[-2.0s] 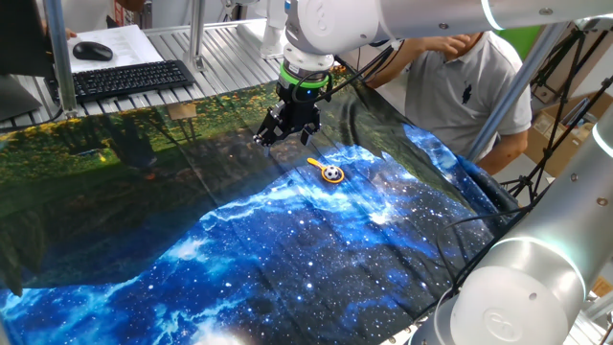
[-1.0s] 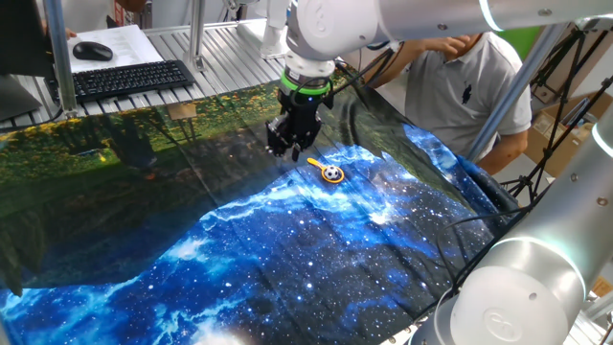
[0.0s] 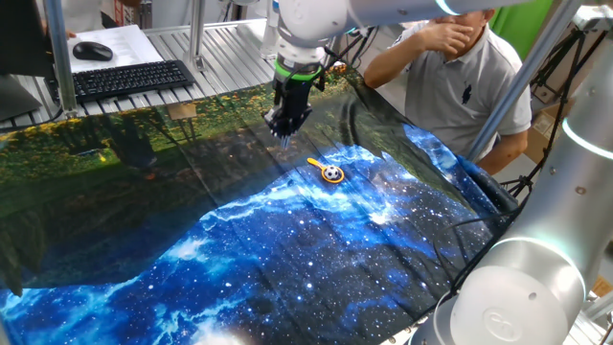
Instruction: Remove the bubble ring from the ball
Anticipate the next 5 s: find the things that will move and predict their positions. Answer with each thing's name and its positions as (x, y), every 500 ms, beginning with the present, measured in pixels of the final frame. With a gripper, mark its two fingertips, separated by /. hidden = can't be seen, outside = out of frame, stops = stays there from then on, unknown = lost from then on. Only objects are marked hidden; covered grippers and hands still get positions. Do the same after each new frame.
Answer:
gripper: (282, 144)/(282, 144) (285, 133)/(285, 133) (290, 135)/(290, 135) (289, 134)/(289, 134) (289, 134)/(289, 134) (290, 133)/(290, 133) (294, 135)/(304, 129) (300, 141)/(315, 131) (304, 147)/(318, 137) (305, 153)/(314, 147) (304, 156)/(314, 149)

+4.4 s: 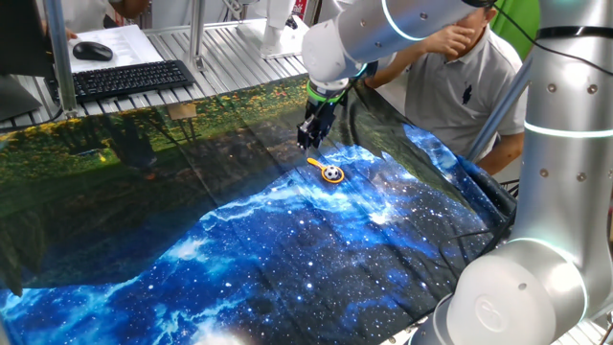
gripper: (305, 153)/(314, 147) (304, 156)/(314, 149) (304, 156)/(313, 150) (304, 156)/(313, 150) (309, 158)/(318, 152) (310, 160)/(319, 154) (310, 162)/(317, 157) (311, 162)/(316, 159) (312, 162)/(315, 160) (312, 159)/(315, 157) (309, 156)/(312, 154)

